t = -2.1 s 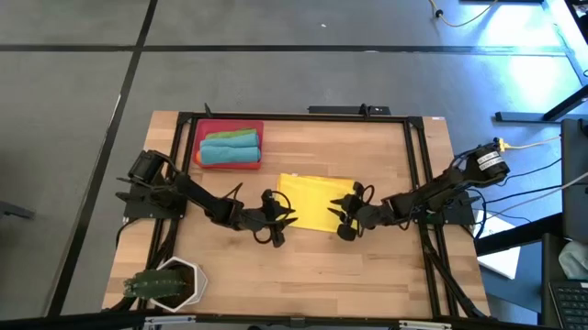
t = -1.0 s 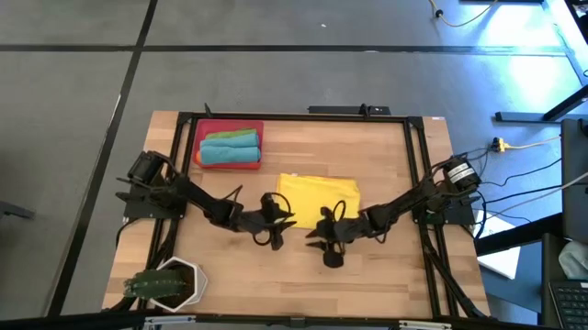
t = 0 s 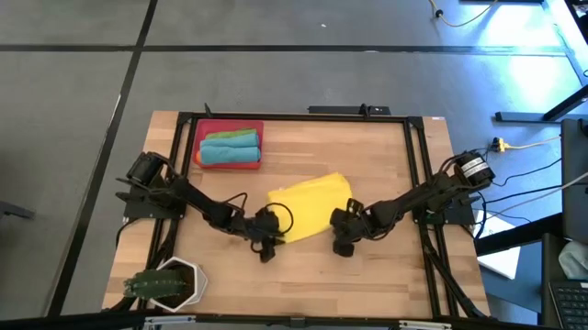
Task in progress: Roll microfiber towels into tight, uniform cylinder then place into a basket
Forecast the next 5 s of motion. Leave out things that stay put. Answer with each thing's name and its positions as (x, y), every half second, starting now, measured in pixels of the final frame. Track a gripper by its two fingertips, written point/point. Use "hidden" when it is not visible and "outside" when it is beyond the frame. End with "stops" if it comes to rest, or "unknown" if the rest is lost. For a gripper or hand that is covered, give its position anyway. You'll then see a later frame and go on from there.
yellow microfiber towel: (311, 207) (313, 196) (313, 196) (313, 196) (313, 196) (314, 194) (315, 190) (317, 191) (319, 191) (319, 192) (312, 225)
robot's left gripper: (284, 236)/(285, 241) (297, 248)/(296, 255) (283, 227)/(284, 234) (284, 228)/(284, 235) (284, 227)/(285, 234) (284, 227)/(285, 234) (285, 224)/(285, 232) (287, 215)/(286, 227) (287, 213)/(285, 225) (284, 218)/(284, 219) (294, 256)/(294, 256)
robot's right gripper: (334, 233)/(336, 226) (346, 201)/(350, 195) (328, 229)/(328, 222) (312, 251)/(309, 238) (310, 244)/(308, 236) (311, 237)/(311, 235) (315, 226)/(315, 226) (316, 222)/(316, 221) (318, 221)/(318, 220) (324, 225)/(324, 225) (340, 258)/(340, 258)

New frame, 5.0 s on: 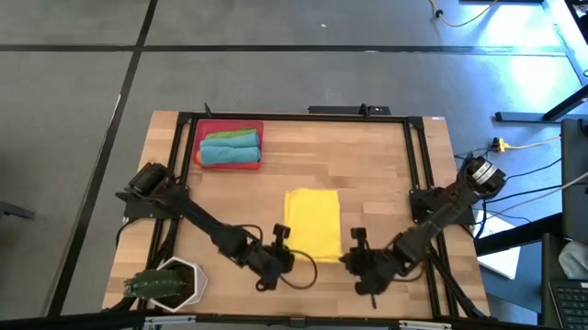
yellow microfiber towel: (312, 225) (309, 222) (306, 208) (304, 199) (304, 198) (305, 198) (305, 198) (305, 198) (305, 199) (306, 207) (305, 232)
robot's left gripper: (294, 256)/(294, 256) (285, 235)/(285, 235) (284, 201)/(284, 201) (285, 191)/(285, 193) (281, 178)/(281, 185) (283, 202)/(281, 210) (289, 216)/(287, 225) (287, 212)/(283, 225) (286, 210)/(283, 219) (284, 223)/(283, 223) (277, 250)/(277, 250)
robot's right gripper: (340, 258)/(340, 258) (339, 235)/(339, 235) (334, 203)/(335, 203) (333, 191)/(334, 189) (337, 188)/(339, 182) (332, 217)/(333, 210) (330, 231)/(329, 222) (330, 228)/(328, 214) (329, 220)/(329, 211) (330, 223)/(330, 222) (328, 258)/(327, 257)

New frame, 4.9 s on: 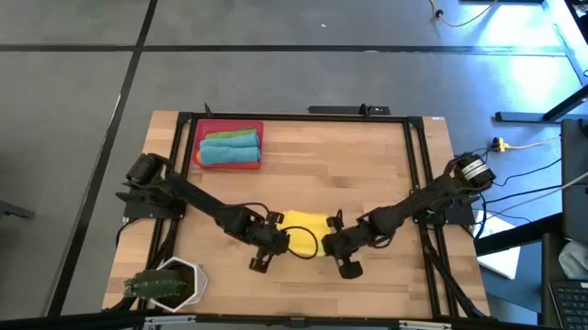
yellow microfiber towel: (305, 234) (307, 227) (310, 224) (316, 224) (323, 221) (328, 217) (329, 214) (329, 211) (327, 215) (326, 222) (326, 224)
robot's left gripper: (278, 247)/(278, 247) (279, 244)/(279, 244) (279, 230)/(278, 231) (281, 244)/(281, 244) (289, 242)/(289, 242) (300, 232)/(300, 232) (310, 227)/(309, 232) (309, 212)/(308, 217) (308, 220)/(307, 226) (305, 231)/(306, 236) (305, 234)/(305, 239)
robot's right gripper: (328, 255)/(327, 254) (329, 242)/(329, 241) (332, 230)/(332, 230) (338, 234)/(338, 233) (348, 227)/(348, 226) (351, 222)/(351, 222) (351, 220)/(352, 220) (350, 219)/(352, 215) (341, 221)/(343, 211) (335, 250)/(332, 238) (338, 242)/(335, 227)

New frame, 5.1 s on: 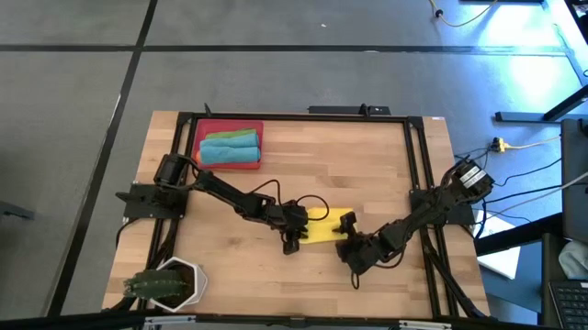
robot's left gripper: (305, 234)/(305, 239) (304, 237)/(304, 242) (306, 228)/(306, 234) (310, 238)/(308, 244) (310, 237)/(308, 243) (312, 230)/(310, 236) (313, 229)/(311, 235) (312, 238)/(311, 244) (311, 237)/(310, 243) (314, 228)/(313, 234) (314, 217)/(313, 222)
robot's right gripper: (338, 242)/(335, 228) (338, 233)/(338, 231) (340, 240)/(340, 240) (336, 235)/(336, 234) (330, 237)/(330, 237) (335, 231)/(335, 230) (334, 227)/(334, 227) (320, 237)/(321, 237) (323, 236)/(323, 235) (330, 231)/(330, 230) (330, 231)/(330, 230)

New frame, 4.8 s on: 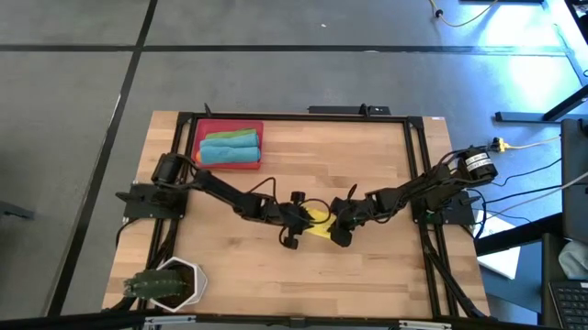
yellow microfiber towel: (325, 225) (326, 224) (327, 223) (327, 223) (328, 221) (328, 220) (328, 218) (326, 216) (324, 216) (323, 215) (314, 204)
robot's left gripper: (315, 221)/(314, 226) (314, 216)/(313, 222) (313, 217)/(312, 223) (312, 217)/(312, 223) (312, 217)/(312, 222) (317, 213)/(315, 223) (321, 220)/(319, 233) (318, 212)/(315, 225) (318, 213)/(316, 222) (316, 216)/(316, 216) (311, 204)/(311, 204)
robot's right gripper: (330, 231)/(330, 230) (328, 231)/(329, 227) (330, 218)/(332, 207) (324, 224)/(325, 219) (328, 220)/(328, 220) (330, 217)/(330, 216) (329, 215)/(329, 215) (329, 216)/(329, 216) (327, 217)/(327, 217) (327, 207)/(327, 207) (339, 193)/(340, 191)

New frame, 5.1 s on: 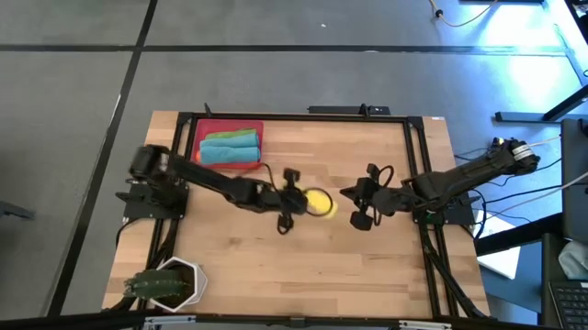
yellow microfiber towel: (311, 202) (282, 176) (253, 150) (235, 135) (235, 134) (235, 134) (234, 132) (233, 130) stops
robot's left gripper: (307, 197)/(307, 197) (255, 133)/(255, 133) (236, 127)/(236, 127) (233, 133)/(233, 133) (227, 125)/(227, 125) (233, 137)/(233, 138) (230, 132)/(232, 138) (223, 126)/(228, 136) (220, 123)/(225, 133) (223, 152)/(224, 157) (237, 179)/(237, 180)
robot's right gripper: (340, 193)/(341, 191) (340, 196)/(341, 194) (339, 197)/(340, 196) (333, 202)/(334, 200) (331, 202)/(331, 201) (330, 202)/(330, 200) (330, 201)/(330, 200) (330, 201)/(330, 200) (328, 202)/(328, 201) (347, 195)/(347, 194) (361, 201)/(361, 200)

